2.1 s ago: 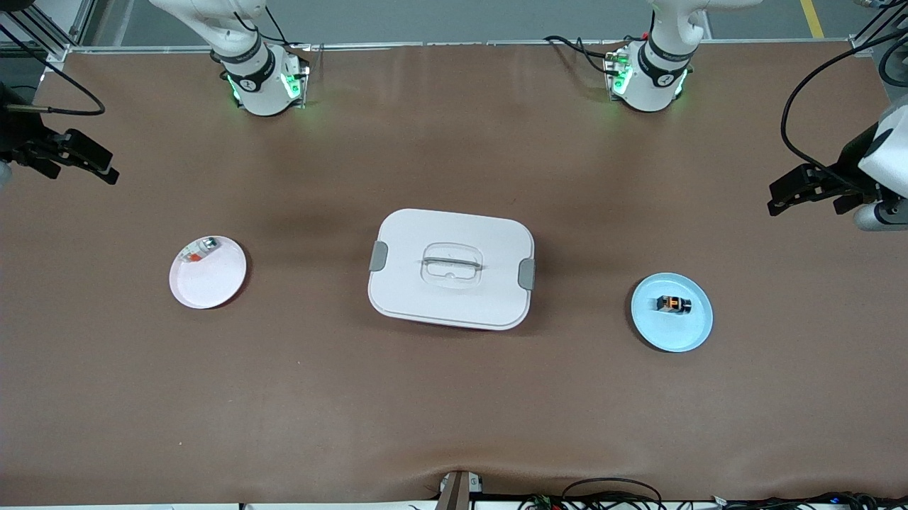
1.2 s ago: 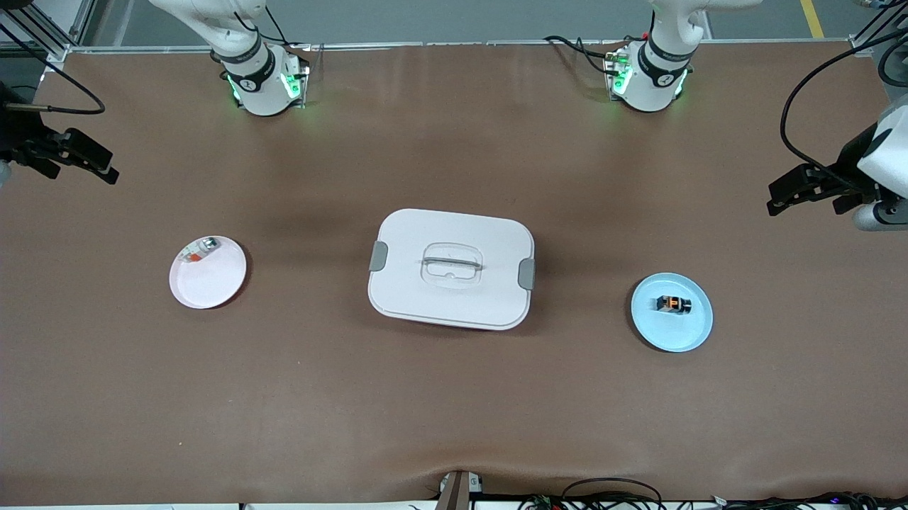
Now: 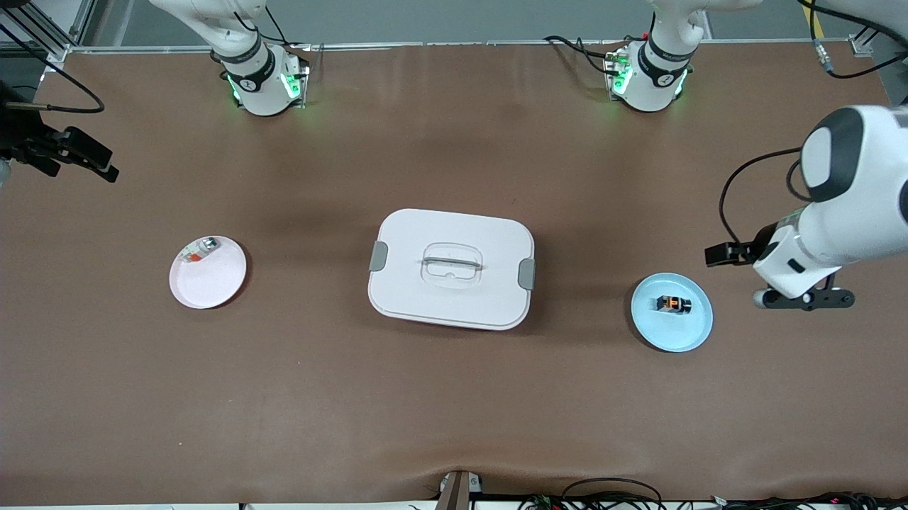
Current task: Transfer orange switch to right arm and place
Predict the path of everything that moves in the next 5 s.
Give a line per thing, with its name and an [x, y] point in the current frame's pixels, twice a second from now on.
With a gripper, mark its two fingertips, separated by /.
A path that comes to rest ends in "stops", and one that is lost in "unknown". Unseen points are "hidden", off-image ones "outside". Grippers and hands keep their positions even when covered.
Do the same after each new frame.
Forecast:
orange and black switch: [674, 305] [674, 305] [674, 305] [674, 305] [674, 305] [674, 305] [674, 305] [674, 305] [674, 305] [679, 300] [685, 285]
robot's left gripper: [710, 262]/[759, 262] [688, 281]/[733, 286] [673, 295]/[714, 302] [666, 299]/[705, 307] [660, 301]/[698, 310] [658, 300]/[695, 308] [657, 300]/[694, 308] [660, 302]/[688, 307] [661, 303]/[690, 309] [669, 301]/[698, 306] [676, 283]/[707, 285]

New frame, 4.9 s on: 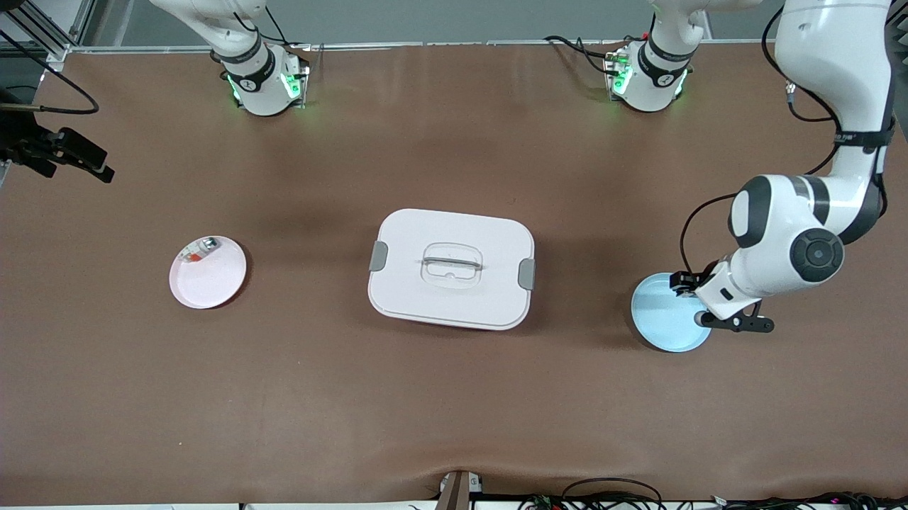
orange and black switch: [685, 289] [684, 259] [664, 251] [627, 244] [572, 214] [506, 174] [447, 158] [414, 173] [393, 175] stops
robot's left gripper: [676, 286]/[707, 289] [670, 254]/[704, 254] [653, 250]/[687, 244] [615, 243]/[645, 227] [561, 217]/[587, 192] [492, 167]/[515, 138] [438, 159]/[453, 126] [400, 188]/[410, 153] [380, 184]/[389, 149] stops
robot's right gripper: [56, 173]/[109, 178] [55, 173]/[110, 178] [56, 173]/[111, 178] [57, 173]/[112, 178] [57, 173]/[112, 178] [63, 178]/[116, 182] [89, 201]/[138, 205] [102, 224]/[150, 227] [137, 226]/[178, 227] [208, 231]/[235, 229] [261, 233]/[285, 228]

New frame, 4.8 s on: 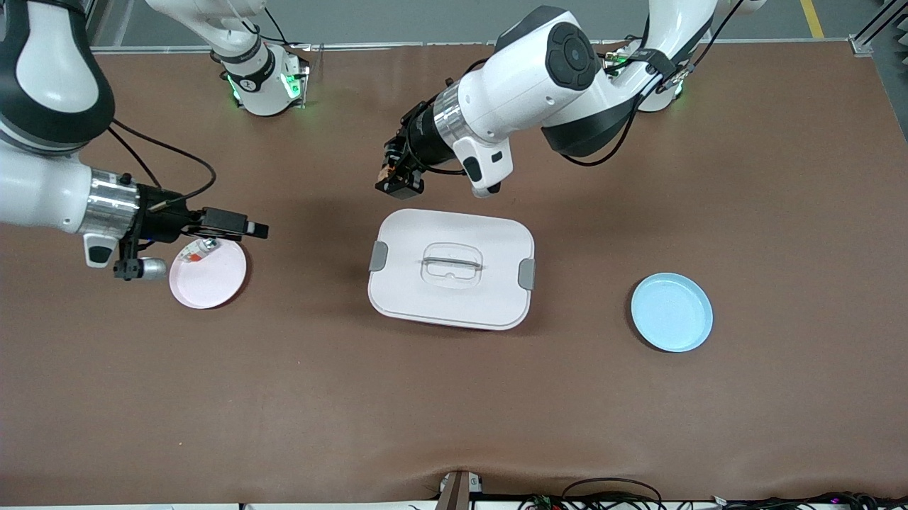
robot's right gripper: [245, 235]/[270, 231] [290, 222]/[313, 214] [324, 203]/[349, 195] [356, 190]/[385, 180] [366, 186]/[395, 173] [366, 184]/[395, 168] [367, 182]/[397, 167] [373, 181]/[404, 165] [383, 185]/[408, 169] [390, 184]/[404, 175] [391, 184]/[404, 176]

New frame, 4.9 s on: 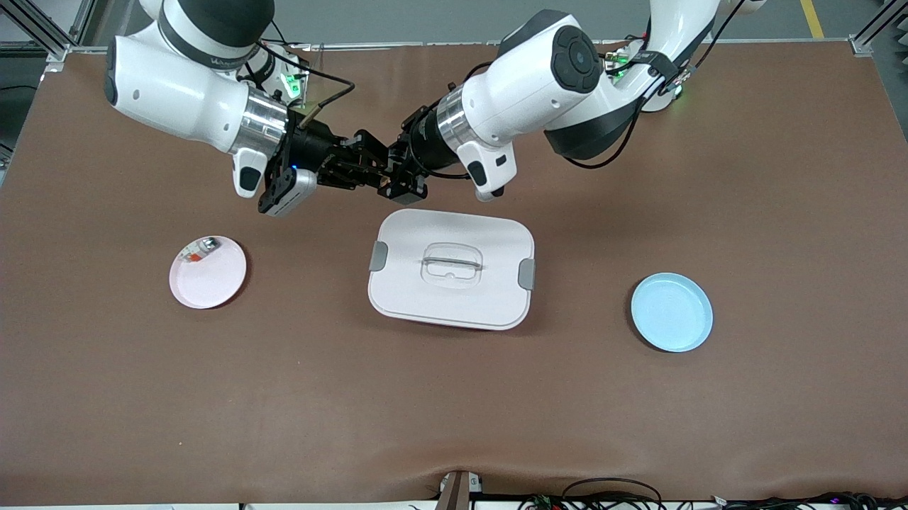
orange and black switch: [387, 176] [389, 177] [394, 180] [354, 196] [313, 212] [270, 229] [227, 247] [206, 259] [201, 266] [205, 269] [209, 270]
robot's left gripper: [382, 192]/[388, 156] [383, 196]/[390, 150] [386, 201]/[394, 152] [417, 204]/[424, 153] [470, 189]/[481, 140] [526, 213]/[537, 163] [558, 236]/[570, 189] [588, 238]/[614, 200] [624, 220]/[668, 208] [658, 228]/[708, 225] [707, 234]/[758, 232]
robot's right gripper: [391, 184]/[404, 176] [391, 186]/[405, 177] [392, 189]/[406, 180] [377, 204]/[391, 190] [325, 215]/[338, 199] [261, 236]/[272, 218] [226, 257]/[233, 239] [199, 267]/[204, 251] [198, 276]/[203, 260] [206, 277]/[211, 262] [210, 277]/[214, 262]

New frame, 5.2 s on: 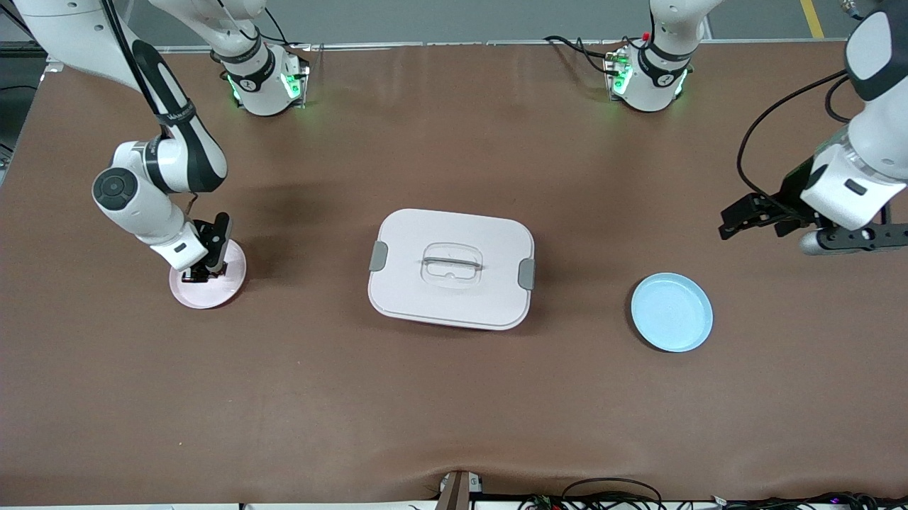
robot's left gripper: [723, 235]/[774, 232] [734, 233]/[786, 229] [735, 232]/[787, 228] [730, 234]/[782, 230] [724, 230]/[777, 226] [729, 231]/[781, 226] [735, 229]/[788, 224] [767, 206]/[824, 203] [762, 202]/[819, 199] [768, 209]/[827, 207] [768, 213]/[828, 213]
robot's right gripper: [211, 276]/[215, 261] [213, 279]/[217, 264] [213, 280]/[217, 266] [208, 284]/[214, 266] [198, 291]/[209, 258] [191, 282]/[205, 248] [175, 253]/[205, 227] [161, 235]/[200, 221] [147, 221]/[191, 213] [134, 205]/[179, 202] [102, 191]/[151, 189]

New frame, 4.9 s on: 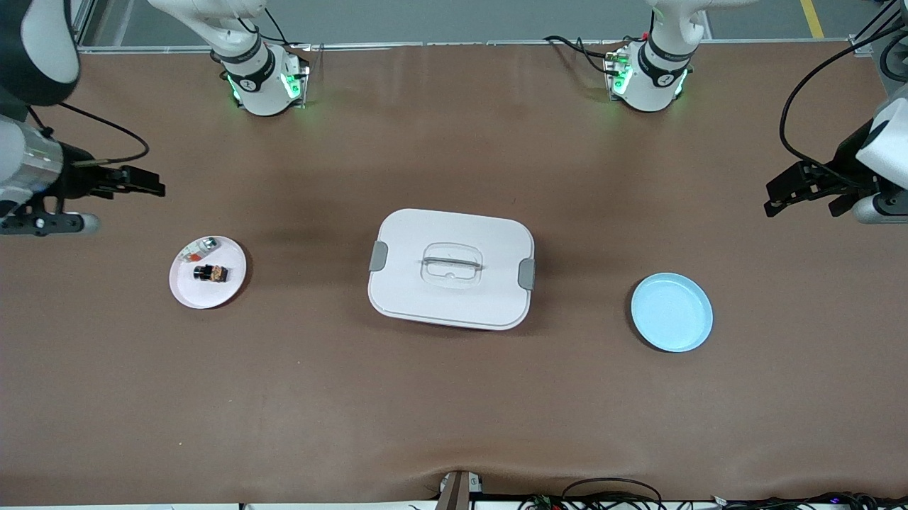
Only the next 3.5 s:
robot's right gripper: [115, 193]/[162, 191] [81, 186]/[132, 187] [73, 182]/[125, 183] [70, 175]/[122, 176] [76, 176]/[128, 177] [91, 177]/[143, 175] stops

